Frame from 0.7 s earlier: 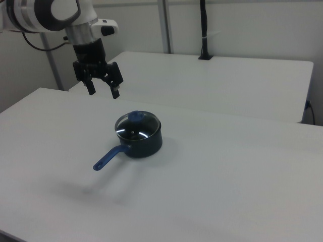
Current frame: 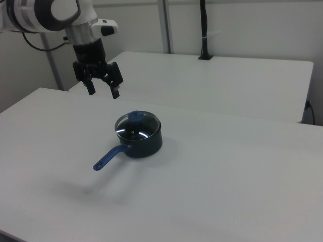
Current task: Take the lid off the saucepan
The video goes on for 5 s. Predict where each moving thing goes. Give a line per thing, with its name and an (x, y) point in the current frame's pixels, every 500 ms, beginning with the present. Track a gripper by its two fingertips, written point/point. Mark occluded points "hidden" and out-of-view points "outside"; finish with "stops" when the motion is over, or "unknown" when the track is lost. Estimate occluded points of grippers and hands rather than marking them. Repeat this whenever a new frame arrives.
glass lid with blue knob: (137, 125) (137, 125) (137, 125) (137, 125) (137, 125) (137, 125) (136, 126) (136, 126) (138, 138) (145, 165) (153, 192)
gripper: (116, 97)/(94, 94) (116, 97)/(95, 94) (136, 97)/(115, 93) (147, 112)/(132, 102) (144, 121)/(131, 111) (144, 123)/(132, 113) (144, 121)/(135, 114) (141, 118)/(132, 111) (155, 132)/(140, 128) (164, 180)/(148, 176) (165, 184)/(147, 180)

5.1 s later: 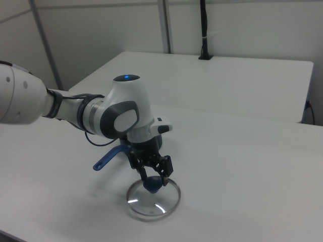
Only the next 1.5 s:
gripper: (165, 184)/(146, 179) (161, 159)/(141, 153) (128, 103)/(109, 95) (125, 101)/(104, 95)

